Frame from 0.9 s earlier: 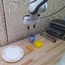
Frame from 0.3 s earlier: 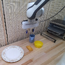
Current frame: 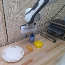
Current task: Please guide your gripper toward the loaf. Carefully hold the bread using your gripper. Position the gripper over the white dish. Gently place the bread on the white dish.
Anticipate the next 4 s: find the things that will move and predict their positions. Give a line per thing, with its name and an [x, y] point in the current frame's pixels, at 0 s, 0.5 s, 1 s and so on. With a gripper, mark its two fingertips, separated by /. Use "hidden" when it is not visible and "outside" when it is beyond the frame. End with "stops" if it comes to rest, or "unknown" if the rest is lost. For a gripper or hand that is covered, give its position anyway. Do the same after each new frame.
small golden bread loaf: [30, 48] [30, 48] [30, 48] [29, 49] [29, 47] [27, 39] [22, 43] [18, 47] [13, 50]
gripper: [32, 35]/[27, 36] [32, 42]/[27, 43] [33, 47]/[27, 49] [31, 48]/[27, 49] [30, 46]/[27, 47] [28, 38]/[25, 39] [22, 38]/[18, 40] [15, 44]/[10, 46] [14, 50]/[9, 51]

